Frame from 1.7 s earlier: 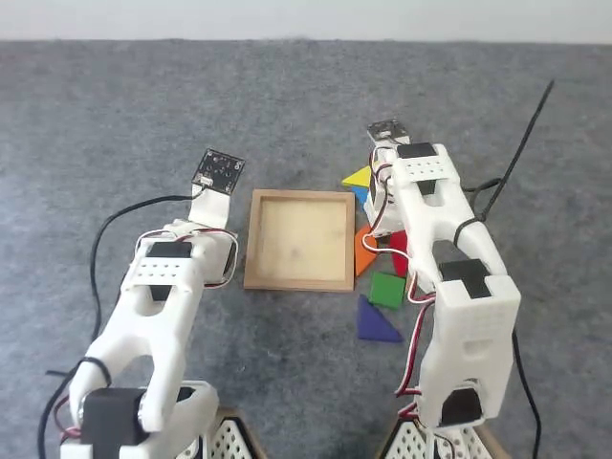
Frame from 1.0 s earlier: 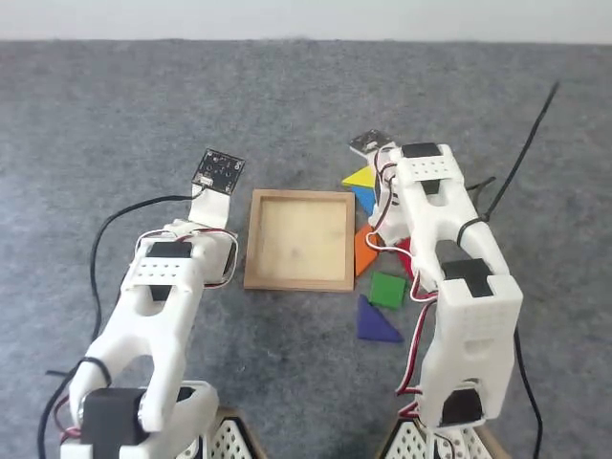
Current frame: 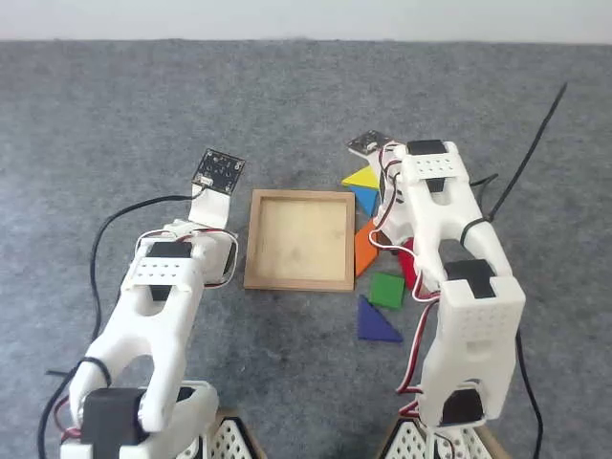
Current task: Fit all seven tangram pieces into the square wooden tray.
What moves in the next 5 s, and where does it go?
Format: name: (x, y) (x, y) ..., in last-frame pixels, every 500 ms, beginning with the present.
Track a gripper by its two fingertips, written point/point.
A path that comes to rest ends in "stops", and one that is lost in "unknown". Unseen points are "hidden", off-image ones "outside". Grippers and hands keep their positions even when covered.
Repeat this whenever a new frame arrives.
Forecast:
large red triangle: (414, 250) (419, 252) (424, 254) (424, 254) (426, 254) (429, 254) (433, 253) stops
right gripper: (393, 239)/(425, 218) (399, 244)/(434, 229) (405, 249)/(444, 239) (406, 248)/(444, 238) (407, 251)/(446, 241) (411, 256)/(449, 244) (416, 255)/(453, 244) (418, 255)/(455, 244) (419, 255)/(456, 244) (421, 256)/(458, 245) (425, 262)/(461, 252)

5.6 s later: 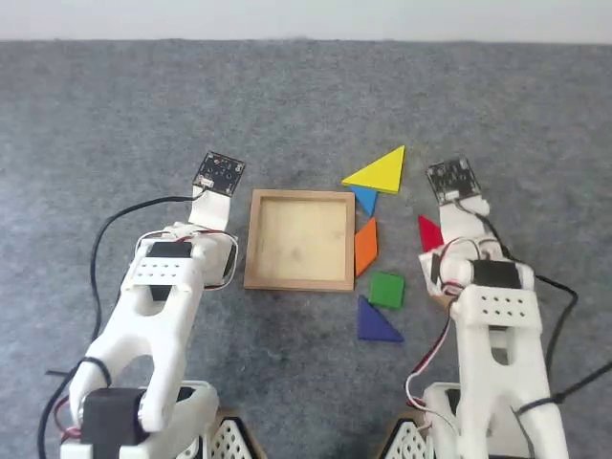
left gripper: (203, 262)/(218, 265) (203, 264)/(218, 267) (189, 273)/(205, 277) stops
right gripper: (429, 268)/(465, 260) (424, 258)/(461, 251) (420, 252)/(459, 245) (421, 252)/(461, 244) (423, 252)/(462, 244) (425, 252)/(464, 244) (426, 255)/(464, 244) (427, 259)/(464, 247) (428, 259)/(461, 247) (429, 259)/(459, 247) (425, 255)/(453, 244)

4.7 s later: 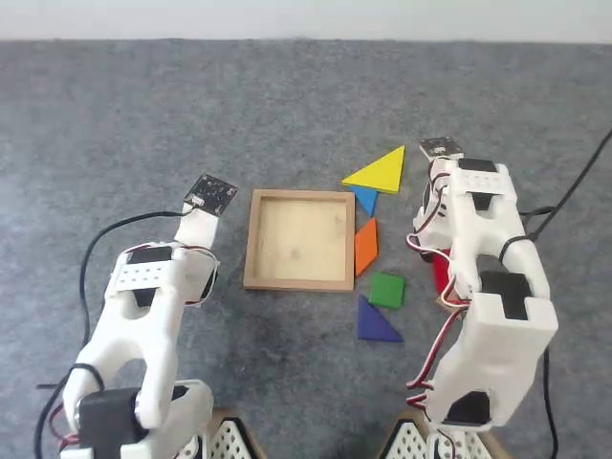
large red triangle: (446, 257) (438, 252) (418, 245) (352, 234) (298, 231) (281, 236) (285, 236) (283, 236) (267, 231) stops
left gripper: (185, 274)/(201, 279) (185, 274)/(200, 279) (184, 274)/(199, 279) (182, 274)/(197, 279) (181, 274)/(196, 278) (181, 274)/(196, 278) (180, 275)/(196, 279) (180, 276)/(195, 280) (178, 277)/(194, 281) (184, 273)/(199, 278) (216, 254)/(231, 259)
right gripper: (429, 259)/(458, 247) (422, 252)/(450, 242) (403, 244)/(430, 236) (337, 233)/(364, 225) (284, 230)/(311, 222) (267, 234)/(294, 226) (271, 236)/(301, 224) (271, 239)/(307, 226) (266, 231)/(300, 214) (310, 217)/(342, 202) (400, 227)/(434, 221)

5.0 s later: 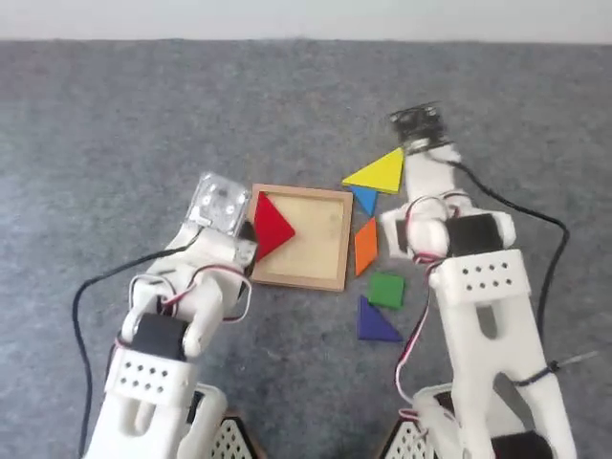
large yellow triangle: (382, 173) (382, 173) (382, 173) (382, 173) (382, 174) (382, 175) (382, 177) (382, 177) (383, 182) (389, 208) (392, 212)
small light blue triangle: (366, 198) (366, 198) (366, 198) (366, 198) (366, 198) (366, 199) (366, 199) (366, 199) (365, 202) (359, 217) (359, 219)
left gripper: (215, 255)/(230, 260) (223, 237)/(238, 242) (230, 219)/(245, 224) (230, 218)/(246, 223) (230, 219)/(246, 224) (230, 220)/(246, 225) (230, 220)/(246, 225) (228, 223)/(243, 227) (210, 242)/(226, 246) (204, 255)/(219, 258) (203, 256)/(218, 260)
right gripper: (401, 229)/(435, 222) (386, 198)/(418, 205) (371, 166)/(401, 188) (372, 157)/(401, 181) (373, 159)/(402, 183) (377, 162)/(404, 187) (386, 165)/(415, 179) (409, 164)/(441, 155) (382, 178)/(411, 158) (388, 202)/(414, 177) (392, 218)/(410, 186)

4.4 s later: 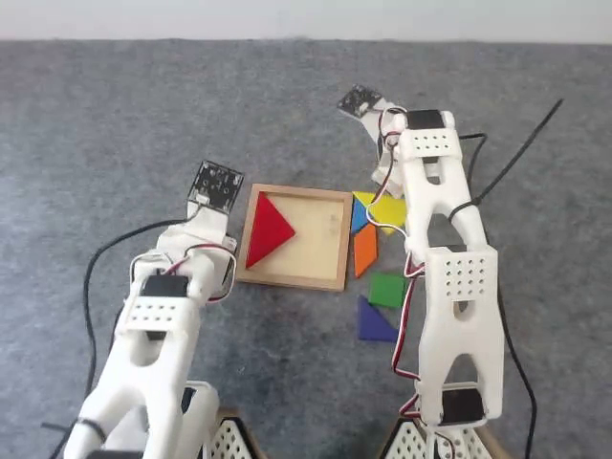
large yellow triangle: (389, 208) (392, 211) (394, 215) (396, 218) hidden (393, 212) (393, 212) (399, 216) (404, 219) stops
right gripper: (387, 200)/(414, 176) (391, 216)/(411, 184) (395, 232)/(407, 193) (396, 244)/(402, 200) (384, 241)/(387, 198) (386, 241)/(390, 197) (385, 241)/(388, 197) (393, 240)/(399, 197) (401, 239)/(410, 198) (407, 242)/(417, 201) (412, 247)/(421, 205)

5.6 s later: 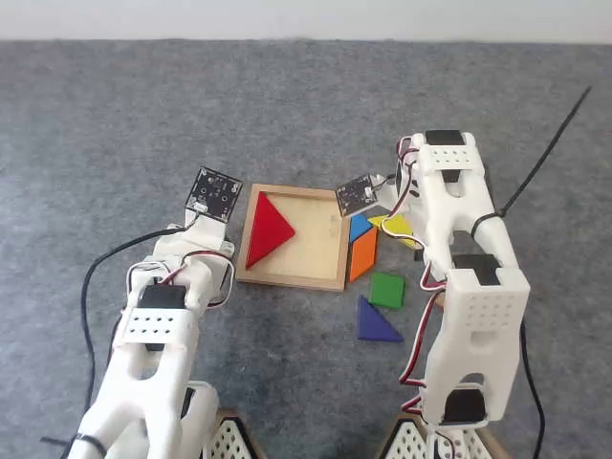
large yellow triangle: (407, 223) (407, 224) (406, 223) (406, 222) (405, 221) (404, 220) (402, 214) (409, 207) (368, 204) (326, 202) (300, 205)
right gripper: (417, 253)/(427, 210) (419, 253)/(428, 210) (418, 250)/(426, 208) (416, 249)/(423, 207) (414, 249)/(420, 207) (413, 247)/(417, 206) (411, 238)/(413, 203) (417, 231)/(420, 195) (374, 230)/(377, 193) (332, 228)/(335, 192) (308, 229)/(310, 193)

